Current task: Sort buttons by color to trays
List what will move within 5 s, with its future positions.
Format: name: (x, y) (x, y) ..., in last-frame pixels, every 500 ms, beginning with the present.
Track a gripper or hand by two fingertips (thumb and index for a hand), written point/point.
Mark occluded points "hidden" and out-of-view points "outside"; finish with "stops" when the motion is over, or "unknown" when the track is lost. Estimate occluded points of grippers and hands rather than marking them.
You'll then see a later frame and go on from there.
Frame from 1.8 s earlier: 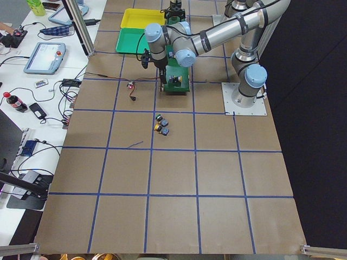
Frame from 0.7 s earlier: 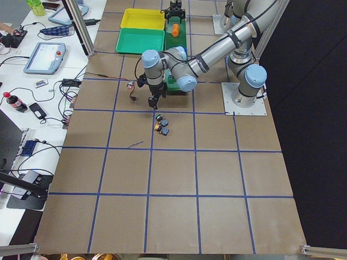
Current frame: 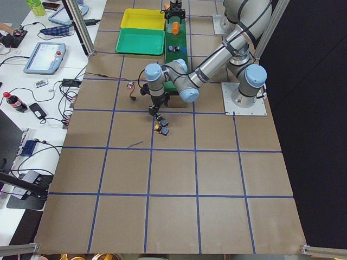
green push button: (162, 120) (162, 120) (162, 116) (162, 111) (163, 105) (166, 91) (169, 78) (171, 78) (173, 79) (173, 78) (173, 76)
green push button: (173, 49) (173, 47) (173, 45) (173, 44) (173, 42) hidden hidden hidden hidden hidden (173, 32)
orange cylinder: (175, 28) (175, 26) (175, 25) (175, 23) (175, 22) (175, 21) (175, 21) (175, 20) stops
robot's left gripper: (157, 117)/(166, 107) (156, 119)/(166, 110) (157, 120)/(163, 113) (157, 116)/(161, 112) (157, 106)/(160, 101) (158, 88)/(159, 83) (164, 80)/(163, 75) (169, 81)/(168, 77) (169, 82)/(168, 74) (156, 80)/(155, 68) (154, 107)/(156, 93)
robot's right gripper: (180, 24)/(169, 24) (180, 24)/(169, 24) (180, 24)/(169, 24) (180, 24)/(169, 24) (180, 24)/(169, 24) (180, 24)/(169, 24) (180, 24)/(169, 24) (180, 24)/(168, 24) (179, 25)/(168, 21) (177, 24)/(170, 17) (176, 24)/(173, 16)

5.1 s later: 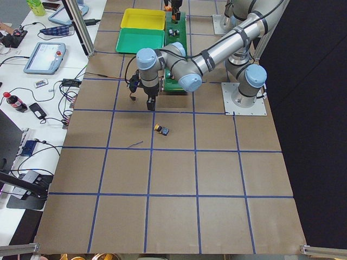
green push button: (173, 75) (173, 73) (173, 72) (173, 70) (173, 68) (173, 66) (173, 65) (173, 63) (173, 61) (173, 60) (173, 58)
yellow push button: (162, 129) (162, 129) (162, 129) (162, 129) (161, 128) (159, 106) (159, 85) (163, 80) (169, 81) (171, 81) (172, 81)
green push button: (173, 32) (173, 31) (173, 29) (173, 28) (173, 28) (173, 28) (173, 28) hidden (152, 21) (150, 26) (146, 35)
orange cylinder: (175, 17) hidden hidden hidden hidden hidden (182, 10) stops
robot's left gripper: (153, 111)/(156, 97) (155, 128)/(160, 114) (158, 134)/(163, 121) (159, 135)/(164, 122) (159, 130)/(161, 125) (158, 111)/(159, 105) (159, 89)/(159, 84) (164, 83)/(164, 78) (170, 85)/(169, 80) (172, 85)/(172, 81) (172, 86)/(170, 78)
robot's right gripper: (176, 24)/(173, 16) (174, 24)/(174, 16) (175, 25)/(174, 18) (175, 29)/(175, 21) (176, 30)/(175, 23) (176, 30)/(175, 23) (175, 31)/(174, 26) (174, 29)/(174, 27) (161, 25)/(161, 22) (151, 26)/(150, 23) (152, 26)/(151, 20)

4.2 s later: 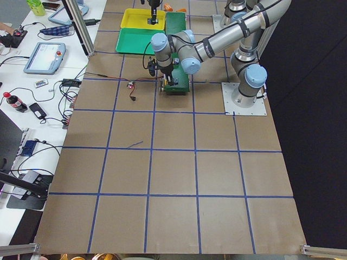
green push button: (173, 61) (173, 59) (173, 58) (173, 56) (173, 54) (173, 53) (173, 51) (173, 49) (173, 48) (173, 46) (173, 45)
yellow push button: (171, 81) (172, 81) (172, 81) (172, 79) (172, 77) (172, 75) (172, 73) (172, 72) (172, 70) (172, 68) (172, 66)
green push button: (152, 21) (148, 30) (144, 39) stops
robot's left gripper: (172, 85)/(171, 80) (173, 86)/(172, 80) (169, 85)/(166, 73) (158, 72)/(156, 60) (156, 47)/(157, 35) (161, 46)/(162, 35) (163, 49)/(164, 38) (167, 52)/(167, 41) stops
robot's right gripper: (154, 25)/(154, 23) (151, 26)/(150, 22) (156, 25)/(155, 19) (167, 21)/(166, 14) (174, 23)/(172, 16) (175, 24)/(174, 17) (176, 27)/(176, 20) (177, 31)/(176, 24) (177, 33)/(176, 27) (174, 30)/(174, 28) (161, 21)/(161, 19)

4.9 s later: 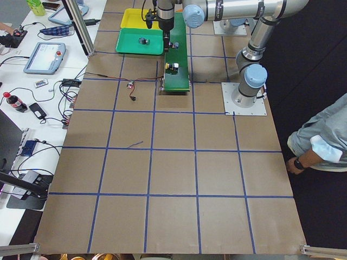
green push button: (173, 45) (173, 43) (173, 42) (173, 40) (173, 39) (173, 37) (173, 36) (173, 34) (173, 33) (173, 32) (168, 32)
yellow push button: (172, 67) (172, 65) (172, 63) (172, 61) (172, 59) (172, 57) (172, 55) (172, 54) (172, 52) (172, 50) (172, 49)
human hand on the right: (286, 165)/(287, 170) (282, 123)/(283, 128) (279, 86)/(280, 89) outside outside outside outside outside outside outside outside
robot's right gripper: (163, 22)/(163, 20) (152, 17)/(151, 15) (153, 19)/(152, 14) (158, 18)/(157, 12) (168, 23)/(167, 17) (174, 27)/(173, 20) (175, 30)/(174, 23) (176, 33)/(175, 26) (177, 35)/(177, 28) (177, 35)/(176, 31) (170, 33)/(169, 30)

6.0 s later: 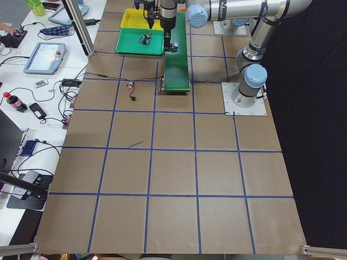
yellow push button: (172, 46) (172, 44) (172, 43) (172, 41) (172, 40) (172, 38) (172, 37) (172, 36) (165, 31) (155, 23) (149, 20)
robot's right gripper: (151, 29)/(151, 24) (156, 28)/(156, 20) (171, 27)/(170, 20) (174, 29)/(173, 22) (174, 30)/(174, 24) (177, 35)/(177, 29) (178, 39)/(179, 32) (178, 39)/(178, 35) (173, 36)/(173, 33) (158, 25)/(158, 22) (152, 22)/(152, 19)

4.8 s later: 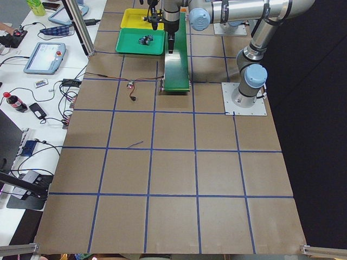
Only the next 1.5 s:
robot's right gripper: (153, 22)/(153, 19) (153, 22)/(152, 15) (157, 12)/(156, 5) outside

